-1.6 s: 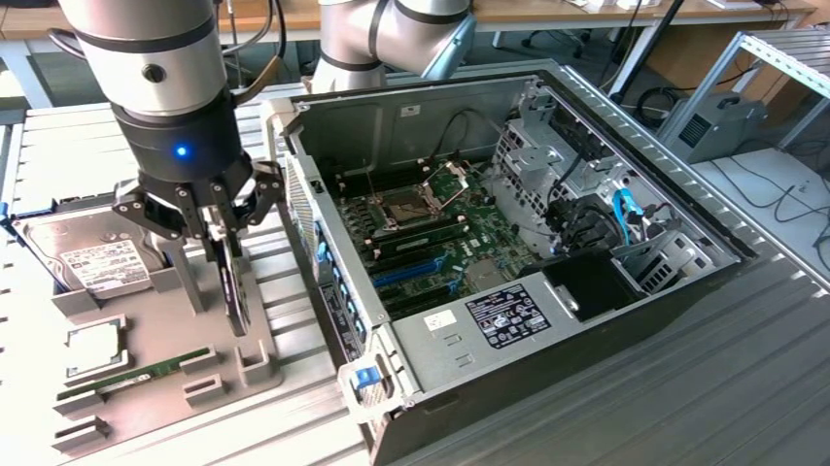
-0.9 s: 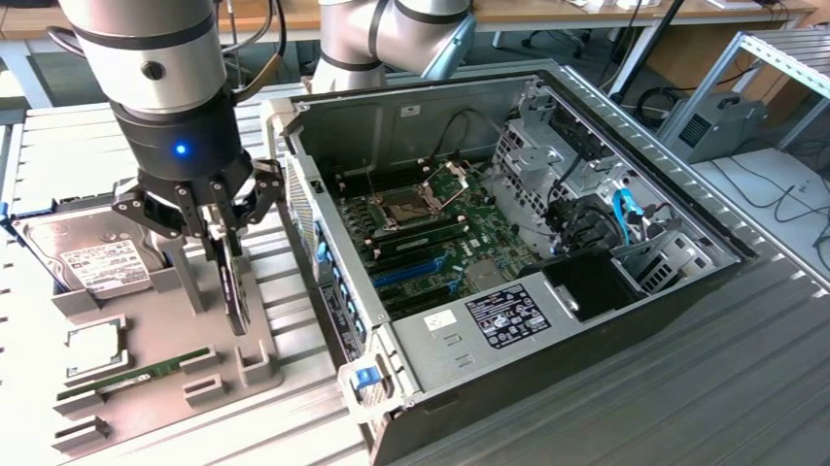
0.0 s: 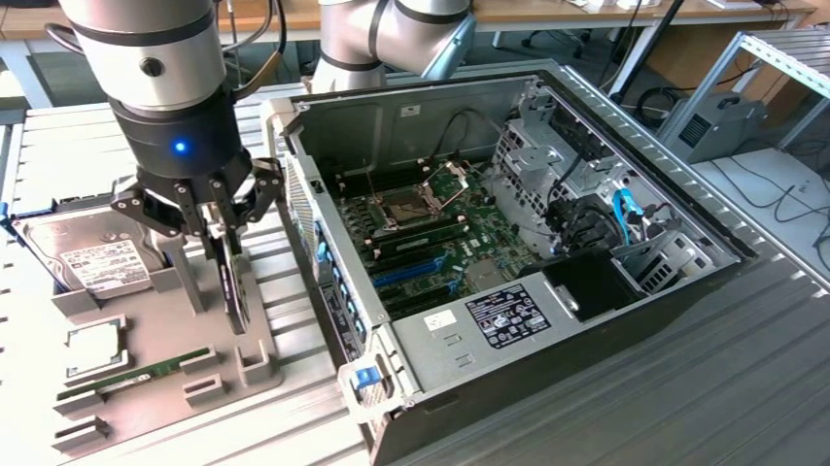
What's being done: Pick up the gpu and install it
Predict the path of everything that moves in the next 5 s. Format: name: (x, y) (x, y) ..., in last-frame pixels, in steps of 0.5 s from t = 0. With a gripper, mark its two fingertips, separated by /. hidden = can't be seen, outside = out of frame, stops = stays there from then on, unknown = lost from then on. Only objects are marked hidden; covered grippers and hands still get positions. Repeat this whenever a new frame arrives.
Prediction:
graphics card: (231, 278) (231, 277) (231, 277) (230, 275) (230, 274) (230, 273) (228, 267) stops
gripper: (236, 249)/(217, 253) (236, 248)/(217, 252) (236, 247)/(217, 251) (236, 247)/(217, 250) (236, 246)/(217, 250) (235, 244)/(216, 248) (234, 240)/(215, 244) (233, 235)/(213, 239) stops

